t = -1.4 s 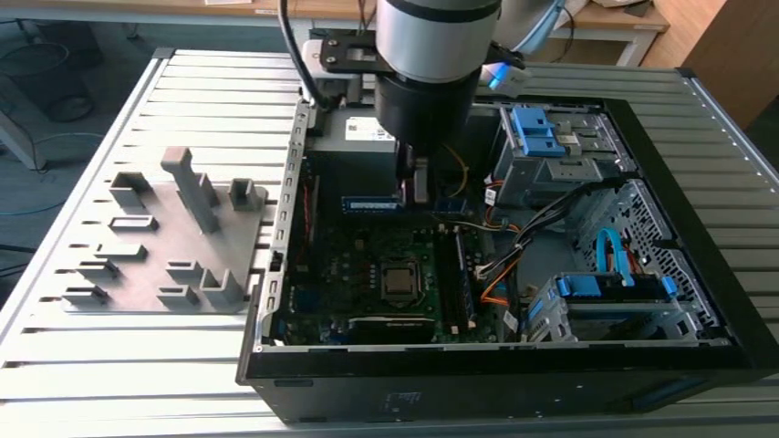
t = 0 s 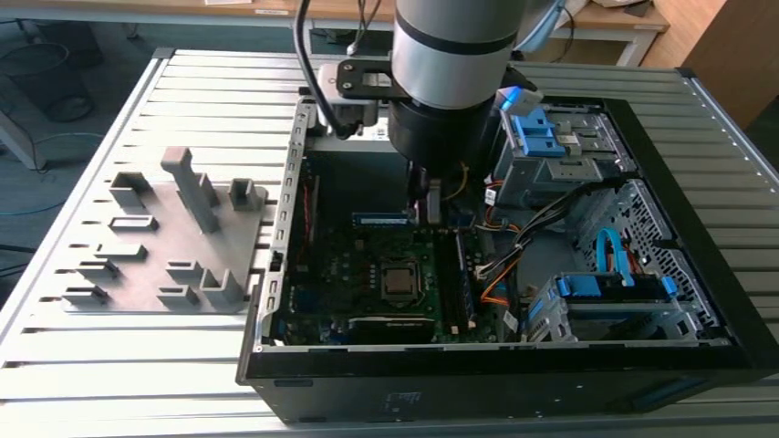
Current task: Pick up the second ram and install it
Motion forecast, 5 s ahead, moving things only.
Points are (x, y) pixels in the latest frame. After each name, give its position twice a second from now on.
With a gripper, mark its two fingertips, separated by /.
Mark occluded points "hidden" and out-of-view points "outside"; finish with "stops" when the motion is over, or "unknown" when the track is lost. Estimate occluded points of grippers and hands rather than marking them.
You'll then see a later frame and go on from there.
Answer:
blue RAM stick: (416, 219) (418, 221) (419, 223) (420, 224) (421, 226) (423, 228) (426, 230) (428, 232) (429, 235) (431, 239) (432, 243)
gripper: (416, 220)/(416, 223) (416, 222)/(416, 225) (416, 224)/(417, 227) (418, 226)/(418, 229) (419, 227)/(420, 230) (421, 229)/(422, 232) (423, 230)/(423, 233) (425, 232)/(425, 235) (426, 232)/(426, 235) stops

